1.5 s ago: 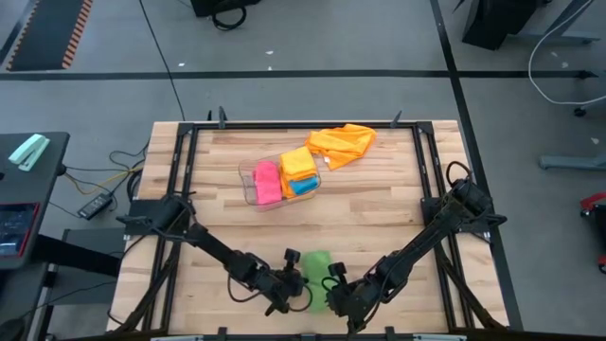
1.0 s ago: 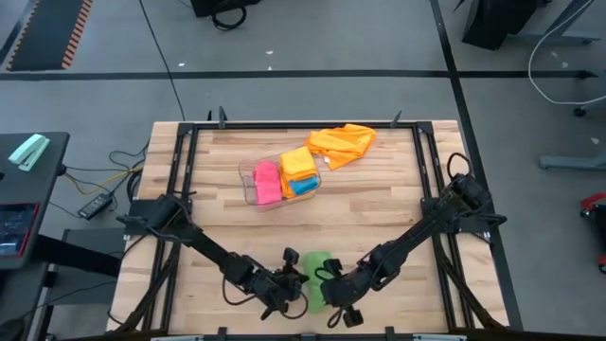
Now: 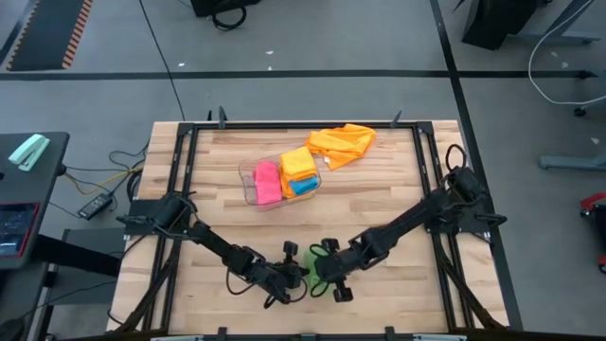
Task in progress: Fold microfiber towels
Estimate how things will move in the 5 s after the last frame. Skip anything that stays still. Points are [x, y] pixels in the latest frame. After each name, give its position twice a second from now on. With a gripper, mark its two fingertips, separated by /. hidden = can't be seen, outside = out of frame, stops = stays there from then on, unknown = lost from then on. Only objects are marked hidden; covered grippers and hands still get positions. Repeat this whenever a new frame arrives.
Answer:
robot's left gripper: [309, 271]/[309, 271] [310, 269]/[310, 270] [310, 269]/[310, 270] [310, 270]/[310, 271] [308, 274]/[307, 276] [309, 258]/[310, 265] [307, 256]/[307, 262] [308, 255]/[308, 261] [313, 255]/[313, 262] [313, 241]/[313, 246] [312, 244]/[313, 248]
robot's right gripper: [320, 279]/[320, 279] [319, 267]/[319, 267] [312, 256]/[312, 256] [309, 252]/[308, 248] [309, 254]/[308, 243] [310, 257]/[309, 242] [314, 251]/[313, 234] [314, 273]/[311, 255] [316, 259]/[315, 242] [321, 267]/[317, 249] [334, 268]/[325, 254]

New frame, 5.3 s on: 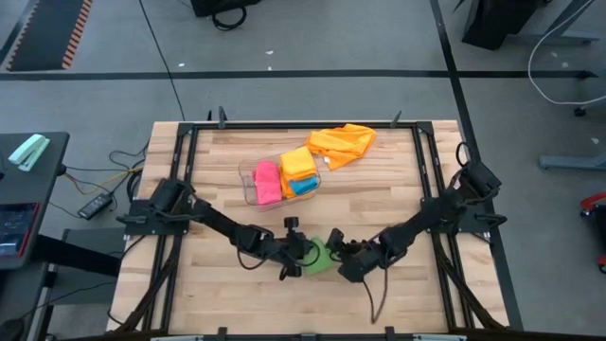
green microfiber towel: [317, 257] [318, 256] [318, 256] [317, 256] [317, 256] [317, 256] [317, 256] [318, 256] [319, 257] [319, 243] [319, 225]
robot's right gripper: [337, 255]/[326, 246] [334, 255]/[323, 242] [333, 267]/[320, 245] [325, 265]/[313, 246] [324, 265]/[313, 246] [321, 268]/[311, 248] [324, 268]/[313, 252] [331, 261]/[317, 251] [329, 258]/[317, 249] [326, 258]/[322, 255] [329, 238]/[327, 237]

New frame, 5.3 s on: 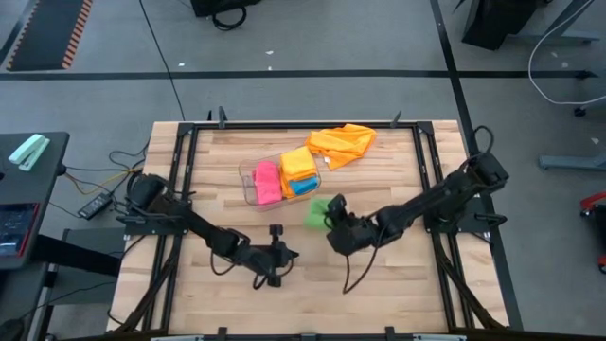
green microfiber towel: [319, 214] [299, 199] [286, 178] [275, 163] [264, 172] [265, 179] [266, 182] [270, 189] [277, 195] stops
robot's left gripper: [300, 254]/[300, 255] [285, 243]/[285, 243] [280, 232]/[280, 233] [273, 215]/[273, 217] [249, 205]/[250, 206] [247, 187]/[248, 189] [258, 177]/[258, 177] [264, 177]/[265, 178] [270, 184]/[271, 185] [273, 185]/[274, 187] [274, 190]/[274, 191]
robot's right gripper: [326, 217]/[325, 215] [304, 201]/[304, 198] [293, 182]/[292, 179] [279, 165]/[278, 162] [265, 169]/[264, 167] [269, 180]/[267, 178] [272, 182]/[266, 177] [274, 187]/[268, 182] [286, 194]/[280, 187] [288, 209]/[282, 200] [285, 217]/[275, 202]

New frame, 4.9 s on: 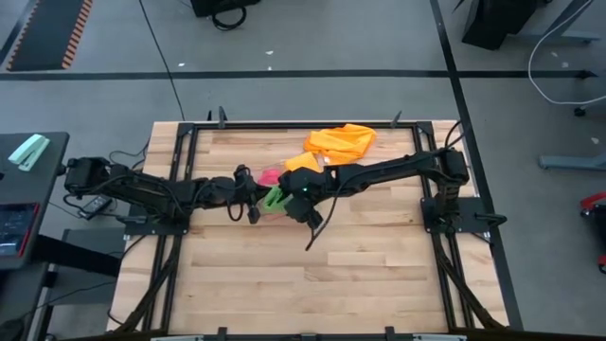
green microfiber towel: [277, 198] [276, 197] [275, 197] [274, 195] [274, 189] [276, 193] [276, 194] [276, 192] [276, 191] [277, 189] [277, 183]
robot's left gripper: [274, 189]/[274, 190] [274, 193]/[275, 194] [275, 194]/[275, 195] [275, 194]/[275, 194] [265, 181]/[265, 182] [263, 182]/[263, 184] [263, 186]/[264, 187] [264, 187]/[265, 189] [270, 184]/[270, 185] [270, 177]/[270, 178] [272, 172]/[273, 173]
robot's right gripper: [286, 215]/[278, 203] [282, 208]/[272, 190] [285, 207]/[276, 189] [280, 201]/[279, 199] [279, 187]/[278, 186] [279, 190]/[278, 189] [277, 192]/[277, 192] [279, 189]/[279, 188] [277, 189]/[278, 185] [283, 172]/[283, 165] [279, 192]/[278, 182]

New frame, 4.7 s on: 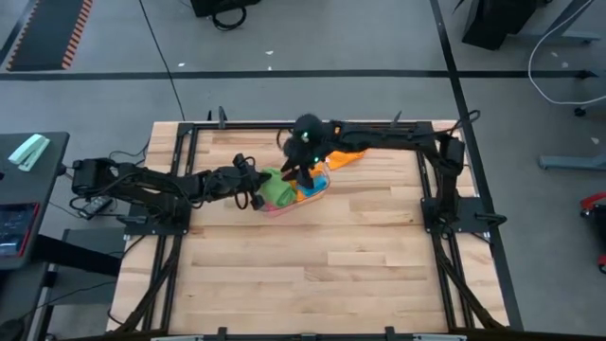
green microfiber towel: [277, 188] [277, 179] stops
orange towel with white tag: [341, 144] [341, 144] [341, 144] [341, 144] [341, 144] [341, 144] [344, 154] [341, 191] [324, 247] [309, 241] [307, 232]
robot's left gripper: [271, 175]/[271, 176] [272, 169]/[273, 170] [274, 175]/[274, 176] [274, 175]/[274, 176] [273, 174]/[274, 175] [273, 175]/[273, 176] [273, 175]/[273, 176] [276, 182]/[276, 183] [280, 214]/[280, 216] [277, 248]/[276, 250] [295, 263]/[294, 268]
robot's right gripper: [282, 179]/[282, 170] [280, 184]/[281, 175] [284, 172]/[286, 163] [282, 168]/[284, 159] [304, 145]/[305, 136] [346, 136]/[350, 129] [358, 164]/[362, 160] [351, 209]/[352, 206] [337, 264]/[337, 260] [313, 249]/[314, 245] [309, 234]/[310, 230]

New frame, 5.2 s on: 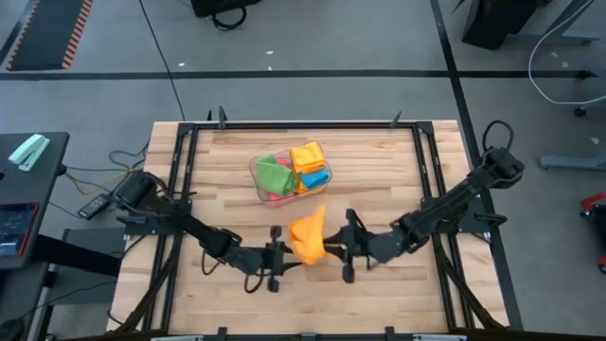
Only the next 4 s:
orange towel with white tag: [308, 236] [318, 242] [319, 241] [327, 249] [331, 255] [331, 256] [331, 259] stops
robot's left gripper: [302, 256]/[301, 265] [295, 252]/[295, 262] [297, 254]/[297, 263] [298, 253]/[299, 263] [299, 257]/[299, 267] [312, 250]/[312, 261] [314, 263]/[313, 266] [307, 268]/[305, 272] [307, 248]/[306, 259]
robot's right gripper: [316, 245]/[317, 240] [320, 245]/[321, 240] [322, 244]/[322, 240] [347, 250]/[349, 243] [377, 245]/[381, 241] [351, 259]/[353, 253] [339, 267]/[340, 261] [333, 264]/[333, 257] [317, 269]/[317, 260]

